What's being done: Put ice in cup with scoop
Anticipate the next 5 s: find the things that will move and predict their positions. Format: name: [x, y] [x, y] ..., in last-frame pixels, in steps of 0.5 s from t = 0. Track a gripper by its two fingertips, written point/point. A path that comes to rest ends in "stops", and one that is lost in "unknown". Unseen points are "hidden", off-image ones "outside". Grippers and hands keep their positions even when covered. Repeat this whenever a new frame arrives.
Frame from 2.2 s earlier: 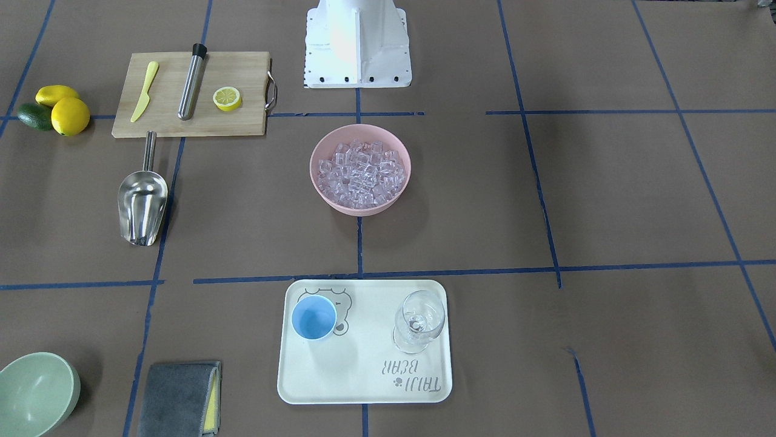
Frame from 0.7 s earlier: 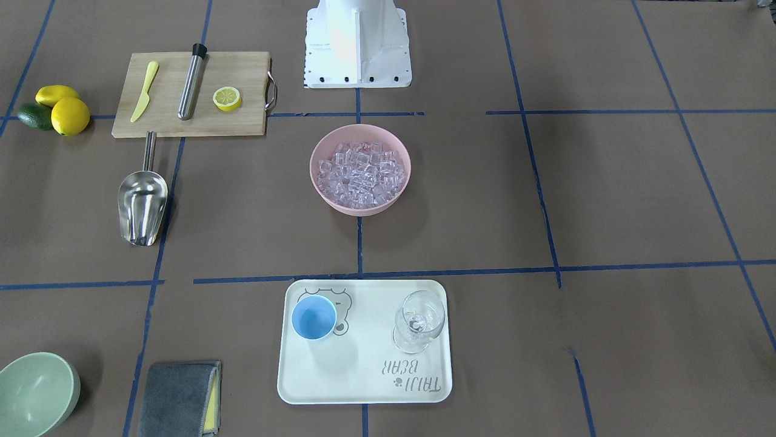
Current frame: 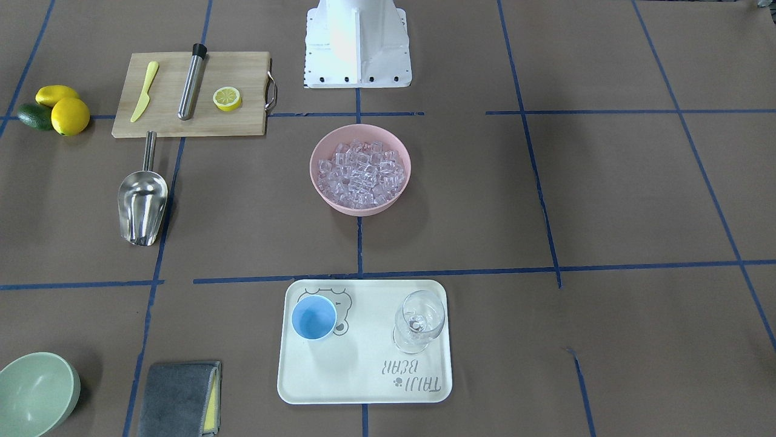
robot's left gripper: outside outside outside [748, 228]/[697, 198] [638, 230]/[602, 193] [545, 230]/[518, 193] [479, 218]/[459, 182] [441, 207]/[430, 172] [419, 207]/[410, 175] [412, 204]/[403, 172] [410, 202]/[402, 170]
robot's right gripper: outside outside outside outside outside outside outside outside outside [25, 173]/outside [50, 180]/outside

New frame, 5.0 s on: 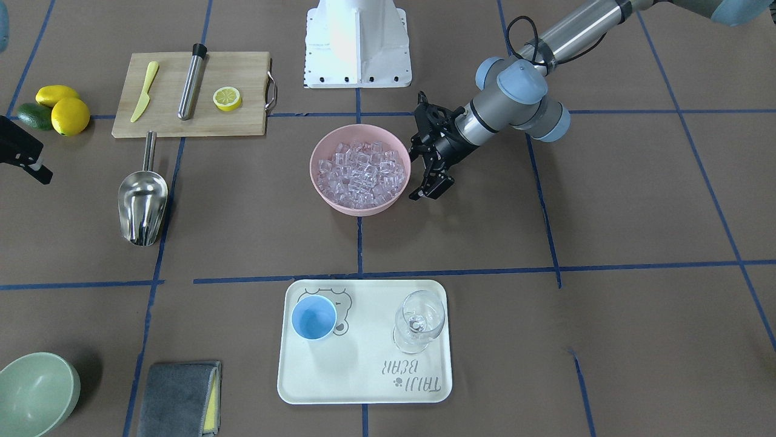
metal scoop: [143, 200] [143, 200] [143, 200] [143, 200] [143, 200] [145, 199] [149, 198] [154, 196] [178, 181] [205, 165] [241, 150]
robot's right gripper: [48, 181]/outside [106, 157]/[55, 164] [137, 139]/[90, 145] [162, 136]/[118, 141] [169, 142]/[131, 146] [165, 146]/[141, 148] [162, 147]/[143, 149] [164, 145]/[154, 146] [166, 134]/[156, 136] [177, 116]/[166, 120] [228, 91]/[217, 96]

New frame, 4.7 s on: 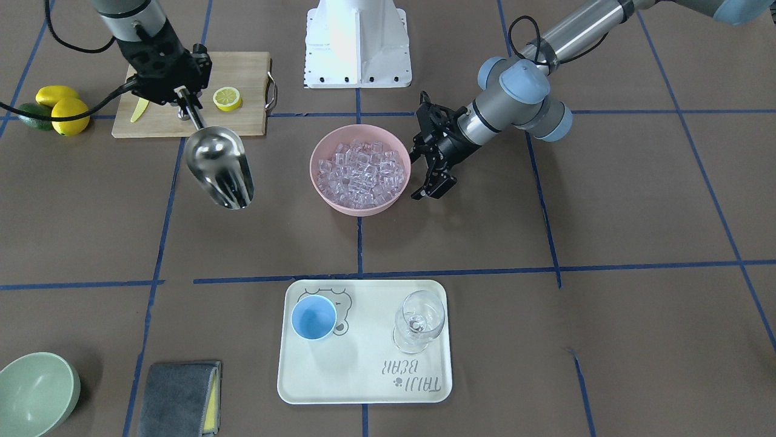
metal scoop: [216, 159] [257, 144] [299, 130] [320, 120] [322, 114] [329, 123] [339, 142] [343, 153] [342, 153] [340, 147] [339, 142]
robot's right gripper: [199, 107]/[188, 112] [241, 85]/[231, 90] [271, 72]/[262, 77] [280, 55]/[271, 60] [283, 51]/[274, 55] [287, 61]/[279, 66] [296, 90]/[289, 95] [297, 110]/[290, 116] [290, 123]/[283, 128] [294, 124]/[287, 130] [291, 115]/[284, 121]

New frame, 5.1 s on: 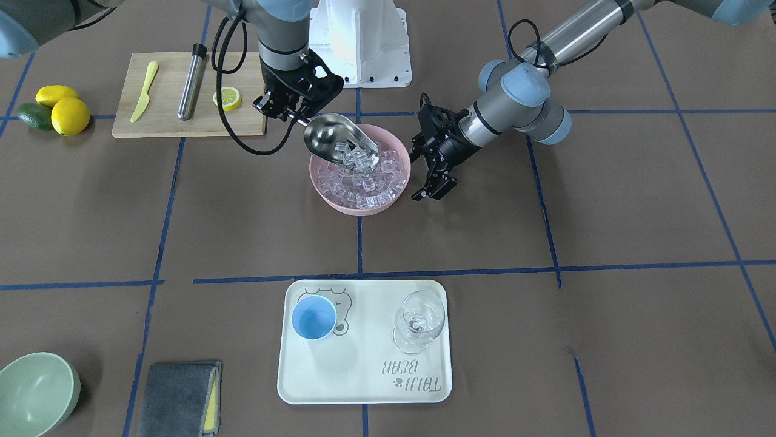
metal scoop: [338, 141] [329, 168] [320, 195] [309, 221] [295, 241] [281, 261] [278, 256] [274, 253] [271, 253] [262, 249] [244, 239]
clear ice cubes: [354, 155] [340, 182] [326, 209] [312, 236] [300, 261] [289, 286] [291, 285] [297, 291] [309, 311] [317, 323] [317, 323]
robot's right gripper: [291, 112]/[284, 119] [279, 105]/[270, 111] [268, 107]/[257, 112] [295, 152]/[282, 155] [274, 176]/[262, 180] [246, 182]/[234, 187] [232, 185]/[220, 190] [224, 184]/[213, 190] [218, 184]/[207, 190] stops

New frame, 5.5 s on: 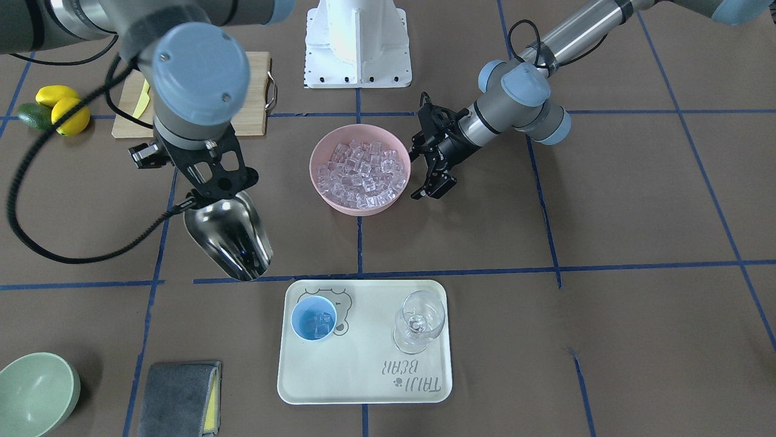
metal scoop: [226, 229] [186, 218] [146, 207] [117, 199] [127, 202] [137, 205] [144, 205] stops
robot's left gripper: [412, 201]/[402, 169] [416, 204]/[406, 171] [453, 217]/[438, 182] [495, 222]/[476, 184] stops
robot's right gripper: [189, 156]/[176, 162] [172, 133]/[159, 134] [148, 129]/[135, 129] [140, 137]/[129, 137] [151, 149]/[141, 149] [158, 153]/[148, 153] [166, 149]/[156, 149] stops

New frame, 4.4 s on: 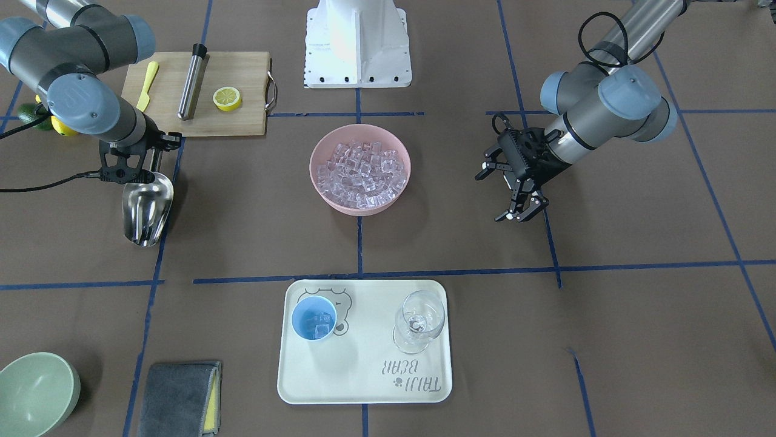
robot's left gripper: [498, 222]/[478, 184] [497, 222]/[478, 184] [498, 222]/[478, 184] [499, 222]/[479, 184] [516, 232]/[493, 194] [566, 252]/[534, 214] [653, 262]/[610, 229] [769, 246]/[714, 224] outside outside outside
robot's right gripper: [168, 147]/[158, 146] [168, 147]/[158, 147] [183, 147]/[148, 146] [160, 157]/[113, 155] [80, 178]/[23, 182] outside outside stops

